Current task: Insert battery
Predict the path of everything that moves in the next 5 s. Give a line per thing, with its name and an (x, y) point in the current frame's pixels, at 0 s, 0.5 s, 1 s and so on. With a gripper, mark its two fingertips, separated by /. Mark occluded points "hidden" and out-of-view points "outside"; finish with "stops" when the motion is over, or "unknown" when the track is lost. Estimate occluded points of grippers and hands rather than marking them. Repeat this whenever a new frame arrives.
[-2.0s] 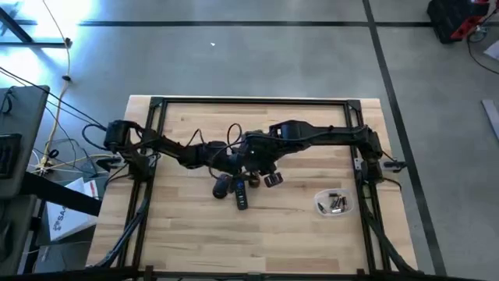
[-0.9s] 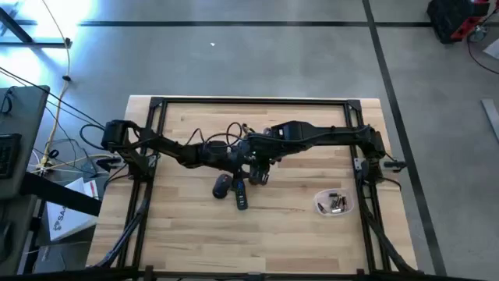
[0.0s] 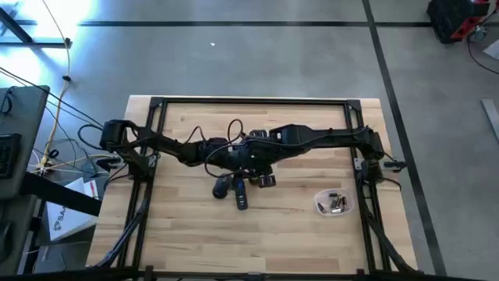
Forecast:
left gripper: (253, 173)/(257, 162) (253, 172)/(257, 162) (253, 171)/(256, 161) (253, 167)/(256, 157) (254, 166)/(256, 156) (253, 166)/(257, 151) (238, 169)/(238, 154) (214, 175)/(208, 165) (210, 177)/(203, 168) (209, 179)/(203, 168) (215, 182)/(211, 171)
right gripper: (253, 164)/(249, 151) (252, 166)/(246, 151) (251, 164)/(246, 149) (249, 160)/(246, 142) (251, 158)/(248, 140) (253, 159)/(254, 139) (268, 153)/(271, 133) (291, 144)/(294, 123) (294, 159)/(293, 140) (278, 149)/(281, 129) (278, 149)/(281, 129)

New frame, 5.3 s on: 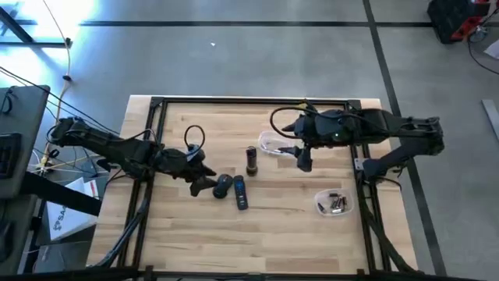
left gripper: (218, 183)/(217, 173) (218, 183)/(216, 173) (219, 181)/(216, 172) (221, 177)/(217, 167) (219, 183)/(217, 173) (222, 179)/(220, 167) (229, 166)/(226, 152) (234, 161)/(231, 146) (240, 162)/(239, 148) (249, 165)/(250, 151) (254, 168)/(256, 154)
right gripper: (278, 149)/(281, 130) (278, 149)/(281, 130) (278, 149)/(281, 130) (278, 149)/(281, 130) (277, 149)/(281, 130) (277, 149)/(281, 129) (275, 150)/(277, 129) (265, 150)/(267, 129) (257, 136)/(262, 117) (259, 133)/(263, 114) (260, 148)/(260, 130)

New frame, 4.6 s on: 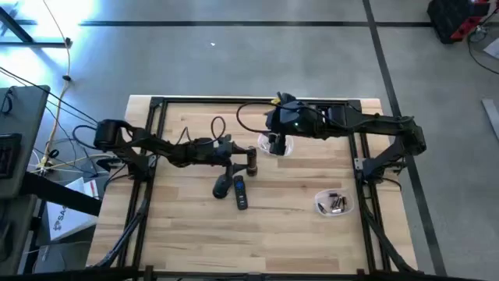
left gripper: (251, 166)/(253, 151) (255, 168)/(257, 155) (255, 168)/(257, 157) (255, 168)/(257, 158) (255, 169)/(257, 159) stops
right gripper: (260, 133)/(264, 114) (260, 152)/(260, 134) (252, 151)/(251, 135) (250, 152)/(247, 137) (253, 155)/(245, 141) (254, 156)/(244, 144) (254, 158)/(246, 150) stops

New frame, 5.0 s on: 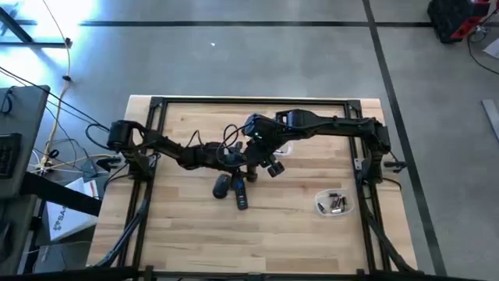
black flashlight: (252, 166) (251, 166) (250, 166) (250, 164) (251, 160) (251, 156) (251, 153) (251, 152) (252, 154) (253, 161) (253, 169)
left gripper: (254, 173)/(257, 162) (253, 173)/(256, 162) (252, 172)/(256, 162) (252, 170)/(255, 160) (253, 165)/(256, 156) (254, 161)/(256, 152) (255, 156)/(256, 148) (256, 155)/(256, 147) (256, 159)/(257, 150) (256, 167)/(258, 157) (255, 175)/(260, 164)
right gripper: (255, 159)/(248, 153) (254, 159)/(248, 153) (252, 159)/(247, 152) (250, 157)/(248, 149) (250, 153)/(251, 145) (248, 150)/(252, 143) (247, 146)/(253, 141) (248, 146)/(253, 139) (250, 153)/(249, 138) (255, 158)/(248, 143) (259, 164)/(249, 150)

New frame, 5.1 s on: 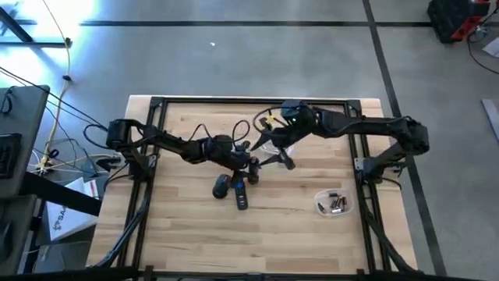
right gripper: (259, 165)/(250, 151) (260, 165)/(250, 153) (262, 163)/(250, 152) (263, 164)/(252, 153) (264, 166)/(253, 154) (265, 167)/(254, 155) (264, 166)/(253, 155) (264, 170)/(254, 158) stops

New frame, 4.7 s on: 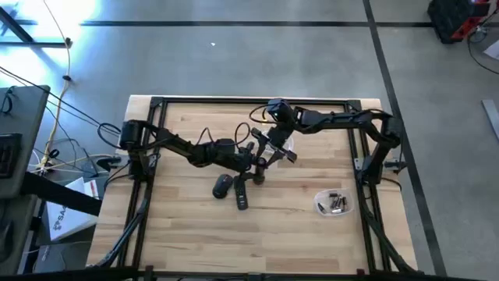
black flashlight: (260, 171) (260, 171) (260, 170) (257, 168) (255, 166) (251, 161) (249, 156) (246, 148) (246, 140) stops
left gripper: (262, 176)/(265, 166) (261, 176)/(265, 166) (260, 176)/(265, 165) (259, 174)/(263, 164) (257, 172)/(260, 162) (253, 167)/(257, 157) (252, 161)/(254, 151) (250, 151)/(252, 143) (253, 143)/(251, 134) (253, 143)/(252, 134) (247, 142)/(244, 132)
right gripper: (264, 166)/(257, 158) (264, 165)/(257, 158) (264, 165)/(257, 157) (261, 163)/(254, 155) (258, 162)/(251, 152) (253, 158)/(246, 148) (250, 152)/(243, 141) (246, 144)/(242, 135) (244, 133)/(242, 122) stops

